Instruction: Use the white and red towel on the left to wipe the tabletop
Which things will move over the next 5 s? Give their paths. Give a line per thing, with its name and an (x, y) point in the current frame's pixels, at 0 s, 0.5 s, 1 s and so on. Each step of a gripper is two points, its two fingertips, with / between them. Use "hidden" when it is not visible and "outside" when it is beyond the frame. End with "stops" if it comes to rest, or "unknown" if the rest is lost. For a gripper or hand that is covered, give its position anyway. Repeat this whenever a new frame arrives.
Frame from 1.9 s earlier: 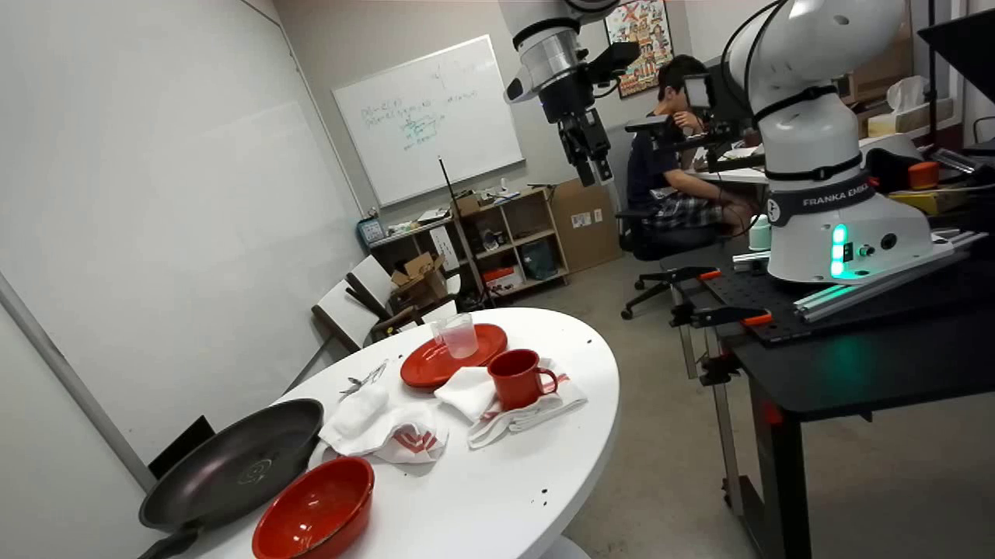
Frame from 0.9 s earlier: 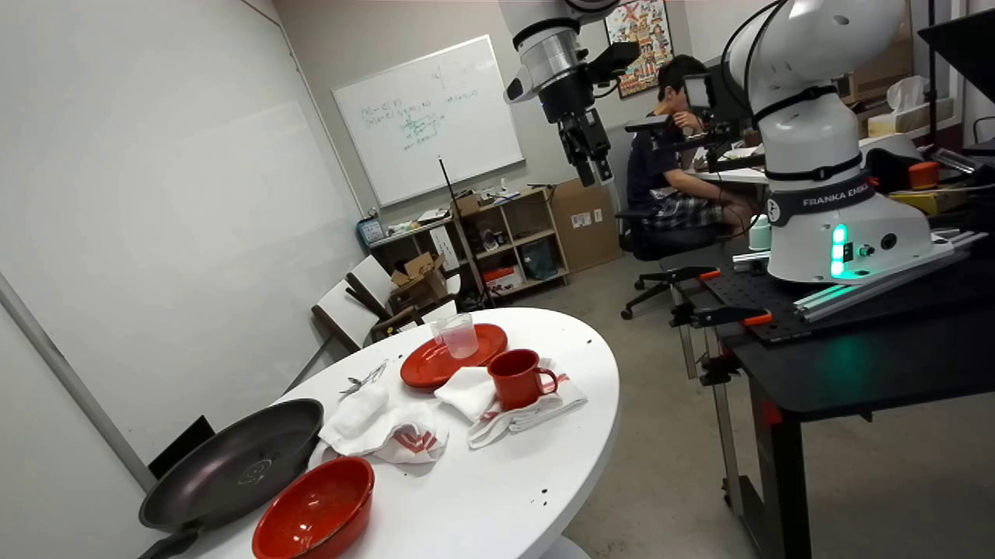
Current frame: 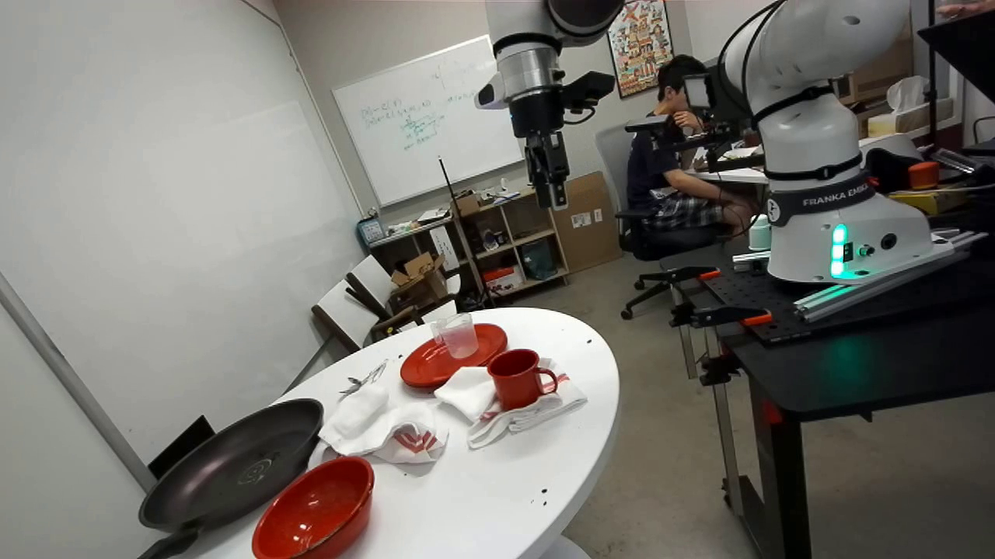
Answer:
gripper: (543, 208)/(559, 210) (476, 230)/(485, 235) (426, 283)/(430, 293) (400, 326)/(397, 340) (386, 352)/(382, 371) (382, 376)/(384, 397) (397, 378)/(406, 397) (410, 388)/(422, 406) (398, 401)/(409, 421) (412, 412)/(423, 430) (423, 427)/(427, 433)

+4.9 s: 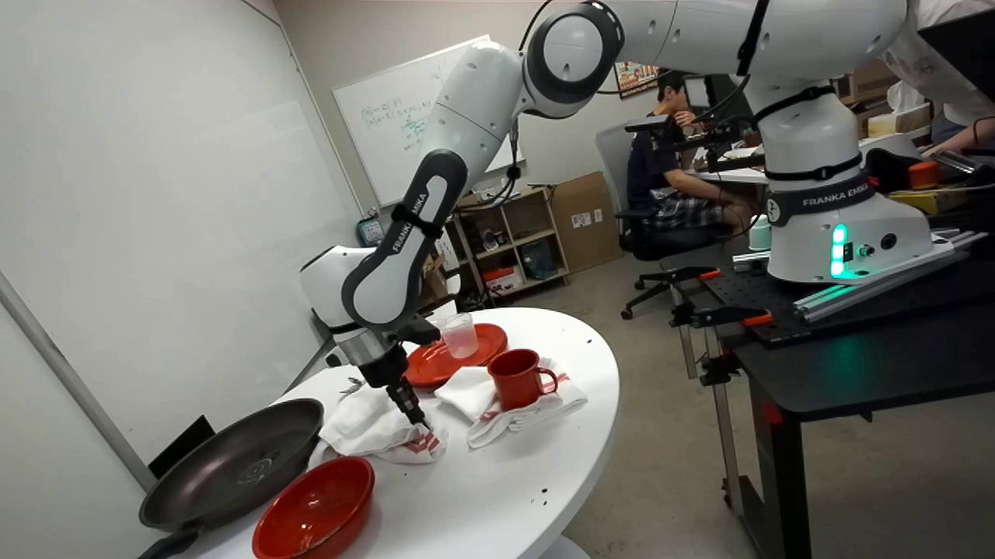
white towel with red stripes: (379, 429) (379, 429) (383, 429) (404, 430) (444, 432) (464, 435) (448, 434) (416, 427) (412, 432) (411, 439) (414, 442)
white towel with red stripes: (508, 401) (508, 401) (509, 401) (511, 400) (528, 397) (542, 393) (539, 395) (535, 396) stops
red mug: (519, 379) (519, 379) (519, 379) (520, 378) (536, 372) (552, 365) stops
gripper: (422, 426)/(427, 434) (425, 431)/(425, 431) (426, 432)/(426, 433) (453, 436)/(454, 436) (506, 429)/(506, 429) (536, 420)/(536, 420) (489, 412)/(490, 413) (436, 382)/(436, 382) (425, 392)/(425, 392) (428, 414)/(428, 415) (431, 422)/(431, 423)

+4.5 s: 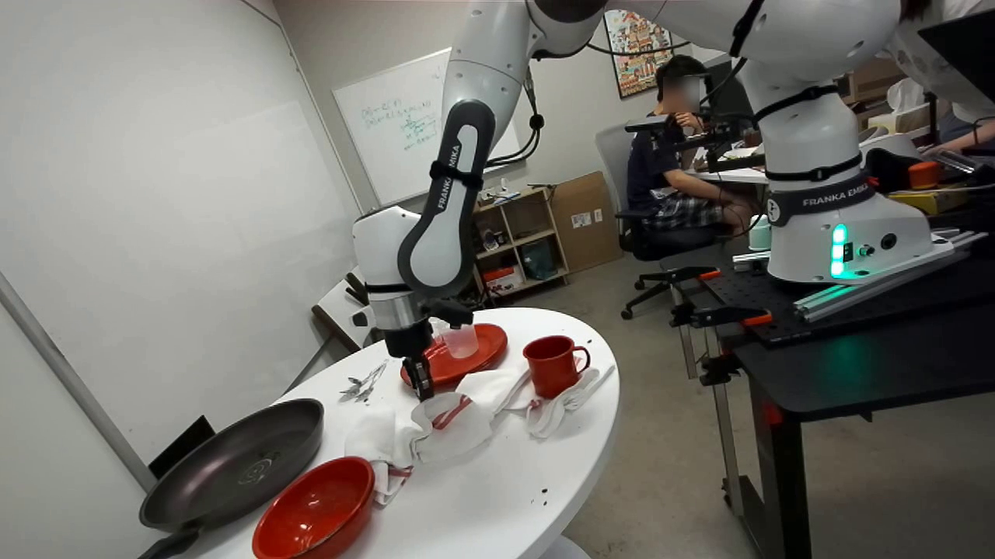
white towel with red stripes: (410, 439) (415, 442) (419, 445) (425, 447) (454, 449) (470, 447) (463, 449) (434, 455) (398, 452) (386, 449) (379, 444)
gripper: (428, 415)/(428, 416) (431, 423)/(431, 424) (433, 436)/(433, 436) (450, 444)/(450, 445) (489, 445)/(489, 445) (514, 441)/(515, 441) (504, 443)/(504, 443) (462, 452)/(462, 452) (425, 447)/(426, 447) (407, 445)/(408, 445) (400, 429)/(400, 430)

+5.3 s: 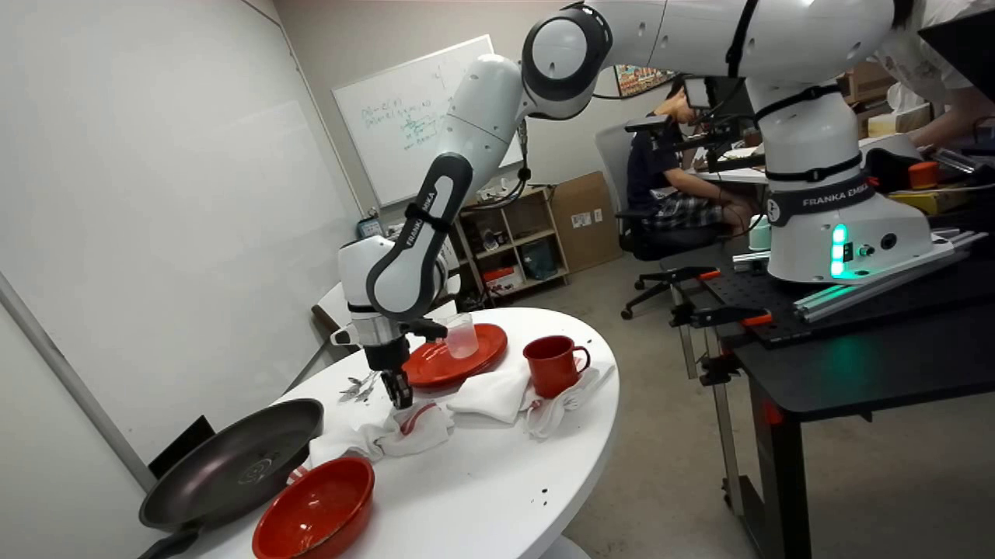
white towel with red stripes: (381, 439) (382, 436) (383, 432) (384, 429) (388, 435) (393, 441) (403, 446) (453, 447) (486, 445) (486, 447) (454, 451)
gripper: (406, 424)/(406, 424) (408, 420)/(408, 421) (406, 419)/(406, 419) (383, 407)/(384, 408) (384, 414)/(384, 415) (395, 430)/(395, 430) (424, 441)/(425, 441) (483, 444)/(483, 444) (538, 440)/(538, 440) (540, 437)/(541, 437) (460, 433)/(460, 433)

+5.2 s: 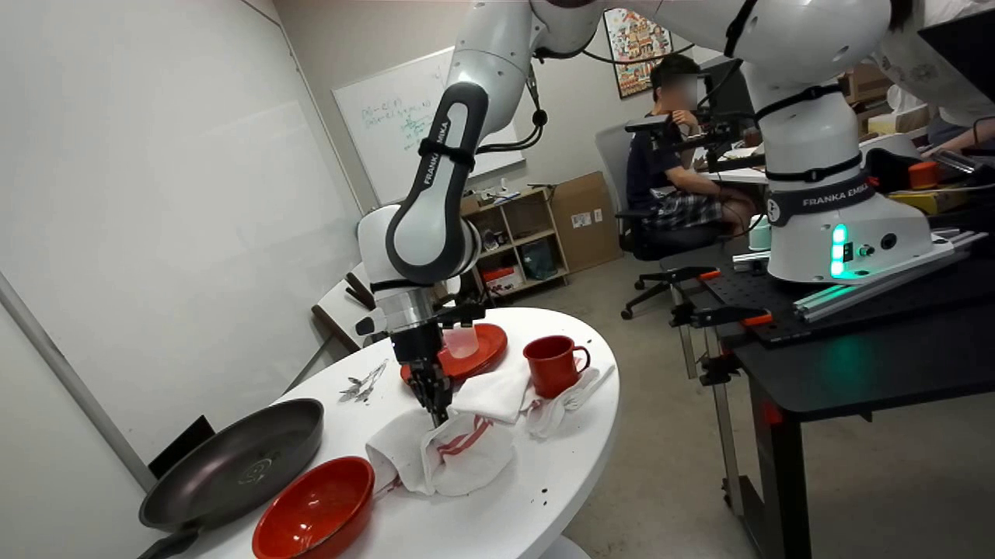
white towel with red stripes: (438, 452) (415, 451) (392, 450) (369, 448) (360, 450) (360, 452) (361, 446) (366, 435) (371, 426) stops
gripper: (445, 434)/(445, 434) (404, 441)/(404, 442) (379, 446)/(380, 446) (358, 441)/(358, 442) (348, 448)/(349, 448) (350, 459)/(351, 460) (354, 454)/(355, 454) (365, 436)/(366, 436) (371, 425)/(372, 425) stops

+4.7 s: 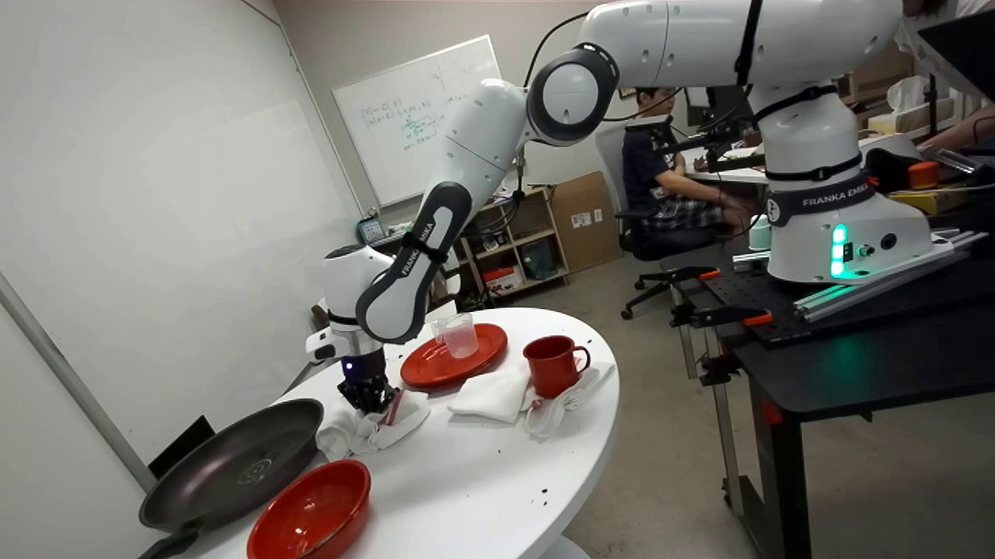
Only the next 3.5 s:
white towel with red stripes: (373, 425) (379, 425) (402, 427) (425, 430) (449, 432) stops
gripper: (373, 427)/(374, 427) (382, 432)/(383, 432) (414, 433)/(415, 433) (458, 434)/(459, 434) (488, 429)/(489, 429) (467, 411)/(481, 414) (419, 341)/(447, 348) (435, 264)/(462, 264)

